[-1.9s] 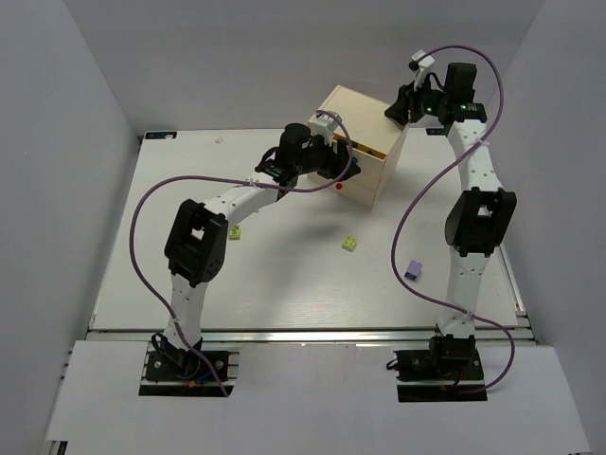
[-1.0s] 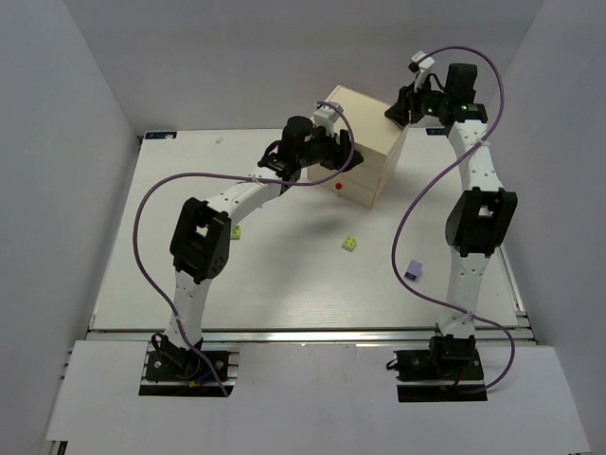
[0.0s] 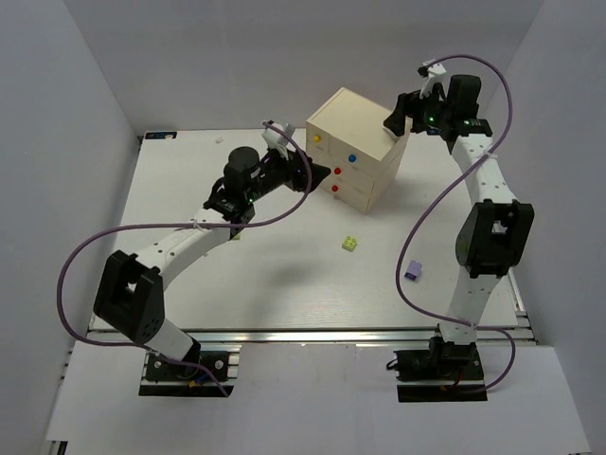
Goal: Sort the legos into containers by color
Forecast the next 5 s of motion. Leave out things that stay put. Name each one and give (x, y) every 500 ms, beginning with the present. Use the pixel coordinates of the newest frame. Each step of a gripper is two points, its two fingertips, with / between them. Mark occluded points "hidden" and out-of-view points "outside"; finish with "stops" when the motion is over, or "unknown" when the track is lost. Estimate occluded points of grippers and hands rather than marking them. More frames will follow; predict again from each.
wide cream drawer with red knob: (351, 161) (351, 161) (351, 161) (351, 161) (351, 161) (345, 167) (338, 173) (333, 177) stops
robot's left gripper: (312, 159)/(329, 168) (317, 186)/(326, 187) (328, 174)/(341, 177) (332, 171)/(343, 173) (337, 173)/(341, 173) (327, 181)/(331, 182) (314, 187)/(332, 191) (300, 183)/(301, 183) (227, 219)/(255, 223) stops
robot's right gripper: (385, 121)/(407, 113) (426, 107)/(428, 106) (398, 172)/(398, 172) (401, 172)/(401, 172) (402, 175)/(402, 175) (403, 175)/(403, 175) (390, 192)/(404, 174) (392, 234)/(400, 214) (402, 257)/(417, 237) (408, 264)/(425, 244) (405, 271)/(419, 249)

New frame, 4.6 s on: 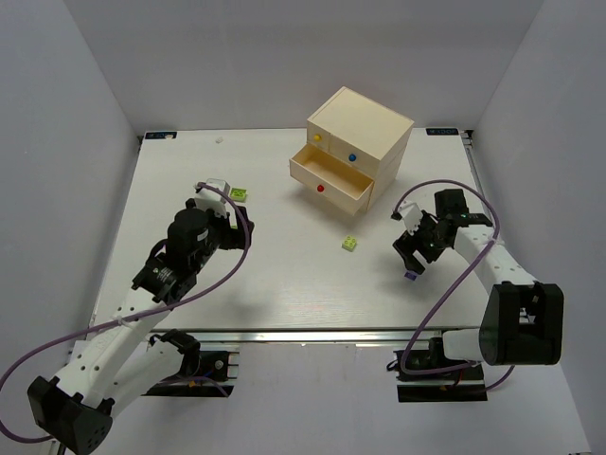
purple lego brick: (413, 270) hidden hidden (408, 272) (383, 266) (358, 261) (342, 259) (342, 258) (341, 256) (334, 249) (323, 238)
robot's left gripper: (222, 217)/(252, 223) (225, 218)/(255, 224) (229, 219)/(259, 227) (263, 227)/(286, 237) (298, 249)/(312, 249) (327, 245)/(340, 244) (336, 253)/(351, 252) (341, 256)/(352, 256) (346, 254)/(352, 254) (346, 254)/(352, 254) (319, 230)/(328, 233)
robot's right gripper: (407, 266)/(423, 246) (405, 278)/(417, 256) (407, 285)/(417, 263) (409, 280)/(414, 267) (388, 266)/(390, 250) (358, 271)/(355, 253) (350, 270)/(346, 254) (349, 269)/(346, 252) (349, 268)/(346, 251) (347, 273)/(344, 241) (351, 264)/(357, 234)

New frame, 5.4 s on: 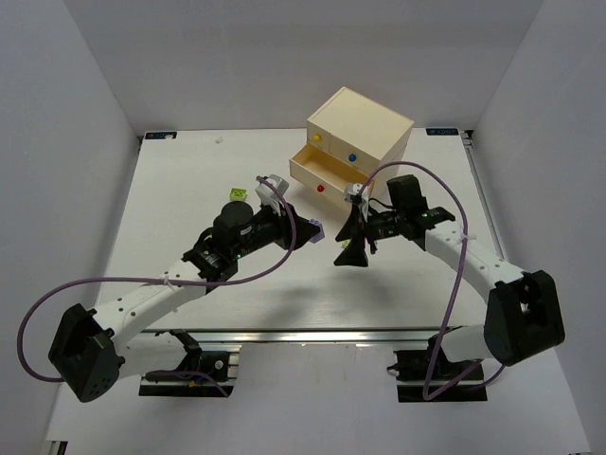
purple lego brick: (315, 231) (312, 218) (312, 210) (314, 206) (317, 203) (319, 203) (321, 202) (327, 201) hidden hidden hidden
robot's left gripper: (311, 222)/(319, 227) (302, 209)/(312, 210) (301, 201)/(312, 200) (303, 202)/(314, 202) (305, 202)/(315, 201) (304, 201)/(314, 199) (305, 196)/(314, 194) (298, 183)/(308, 181) (301, 170)/(312, 169) (294, 171)/(305, 170) (295, 175)/(307, 175)
robot's right gripper: (333, 261)/(335, 239) (319, 231)/(334, 211) (307, 224)/(325, 207) (305, 218)/(320, 205) (305, 214)/(314, 206) (306, 212)/(313, 206) (309, 209)/(315, 202) (317, 209)/(324, 202) (338, 177)/(348, 171) (341, 171)/(351, 166) (339, 178)/(350, 172)

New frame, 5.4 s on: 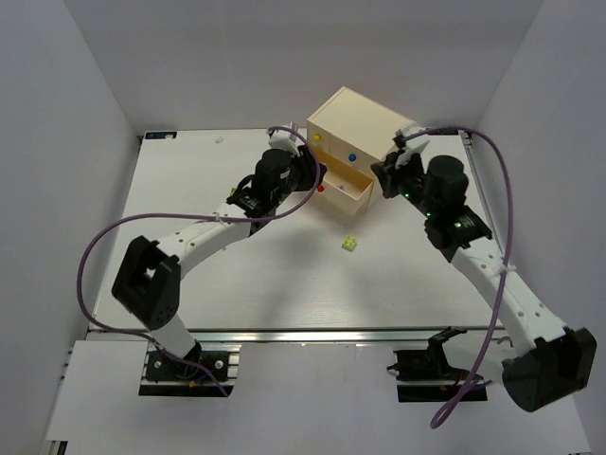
wide cream drawer with red knob: (333, 177) (333, 177) (333, 177) (337, 173) (341, 169) (345, 165) (351, 161) stops
purple lego brick: (341, 188) (339, 186) (337, 172) hidden hidden hidden hidden hidden hidden hidden hidden
robot's left gripper: (313, 168)/(324, 167) (323, 164)/(342, 161) (315, 160)/(315, 160) (216, 206)/(243, 204) (206, 207)/(236, 205) (206, 207)/(237, 205) (207, 207)/(238, 206) (262, 212)/(262, 212) (309, 216)/(321, 210) (331, 192)/(337, 187) (331, 194)/(337, 189)
robot's right gripper: (371, 165)/(371, 165) (381, 182)/(382, 181) (345, 211)/(345, 211) (329, 197)/(329, 197) (339, 186)/(339, 186) (343, 178)/(343, 178) (349, 173)/(349, 173) (320, 195)/(333, 174) (395, 139)/(395, 139) (419, 144)/(419, 144) (420, 147)/(420, 147)

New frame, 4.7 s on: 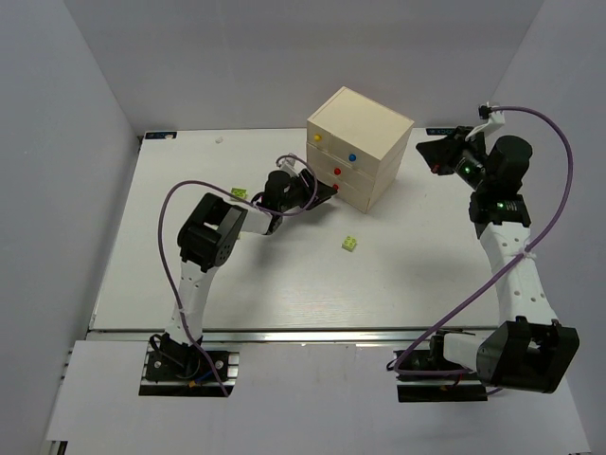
wide cream drawer with red knob: (348, 178) (348, 178) (348, 178) (343, 184) (341, 186) (341, 187) (341, 187) (341, 187) (337, 190) stops
robot's left gripper: (330, 196)/(336, 191) (332, 192)/(338, 187) (335, 190)/(338, 187) (331, 195)/(334, 193) (326, 200)/(329, 198) (327, 200)/(329, 198) (327, 200)/(330, 198) (327, 201)/(330, 198) (323, 203)/(325, 201) (317, 208)/(326, 201) (312, 205)/(323, 200)
robot's right gripper: (419, 143)/(419, 143) (422, 148)/(422, 148) (425, 149)/(425, 149) (424, 151)/(424, 151) (416, 154)/(420, 154) (393, 155)/(393, 155) (349, 159)/(368, 138) (358, 157)/(376, 138) (359, 154)/(372, 140) (358, 158)/(377, 137) (343, 166)/(363, 143)

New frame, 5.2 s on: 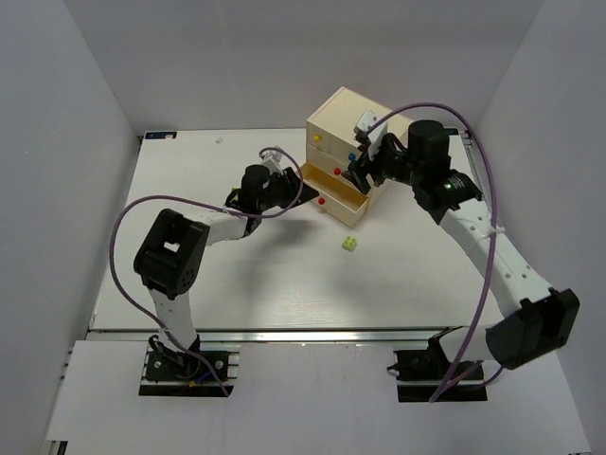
robot's left gripper: (311, 195)/(318, 193) (262, 192)/(277, 193) (213, 204)/(244, 206) (211, 204)/(243, 206) (211, 204)/(243, 206) (224, 207)/(232, 207) (219, 223)/(247, 224) (221, 230)/(249, 231) (226, 233)/(248, 234) (227, 231)/(250, 232) (234, 232)/(243, 232)
robot's right gripper: (342, 172)/(357, 149) (348, 254)/(354, 238) (350, 260)/(369, 243) (341, 250)/(359, 235) (342, 247)/(353, 237) (331, 247)/(335, 239) (336, 182)/(345, 175) (342, 194)/(354, 186) (339, 200)/(339, 200) (340, 216)/(352, 193) (351, 213)/(362, 192)

